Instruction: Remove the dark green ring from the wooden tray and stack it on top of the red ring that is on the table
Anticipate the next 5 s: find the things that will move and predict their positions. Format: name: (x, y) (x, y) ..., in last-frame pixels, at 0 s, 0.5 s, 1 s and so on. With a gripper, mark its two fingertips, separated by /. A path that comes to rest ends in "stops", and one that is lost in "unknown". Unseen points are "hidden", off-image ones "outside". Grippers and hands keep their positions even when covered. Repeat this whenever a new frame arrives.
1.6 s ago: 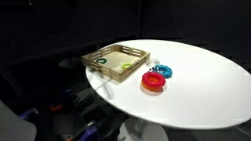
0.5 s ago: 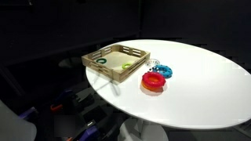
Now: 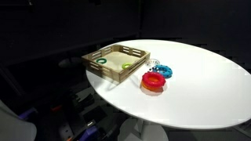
gripper: (98, 6)/(93, 4) (106, 21)/(97, 19) (106, 23)/(98, 21) (106, 23)/(98, 21) (106, 24)/(98, 22) (108, 34)/(100, 31) (110, 42)/(102, 38) (112, 48)/(103, 45) (112, 51)/(103, 47) (114, 54)/(105, 50) (113, 58)/(104, 54)

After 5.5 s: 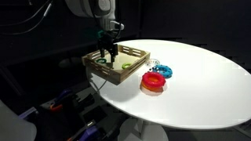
dark green ring: (101, 61) (101, 61) (101, 61) (102, 61) (103, 61) (104, 61) (109, 59) (114, 52) (122, 47) (132, 51) (142, 55)
lime green ring: (127, 66) (127, 66) (127, 66) (128, 66) (130, 66) (133, 65) stops
gripper: (112, 62)/(103, 58) (111, 64)/(102, 60) (111, 65)/(102, 61) (111, 67)/(103, 63) (110, 65)/(104, 63) (108, 64)/(106, 63) (112, 61)/(111, 61) (118, 54)/(117, 53) (126, 50)/(125, 50) (136, 52)/(135, 51) (147, 57)/(146, 56)

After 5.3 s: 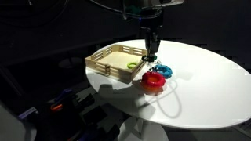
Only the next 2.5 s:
dark green ring: (149, 58) (149, 65) (149, 72) stops
gripper: (151, 62)/(151, 61) (152, 71)/(152, 70) (152, 73)/(150, 68) (147, 68)/(144, 61) (133, 58)/(128, 51) (121, 47)/(113, 42)

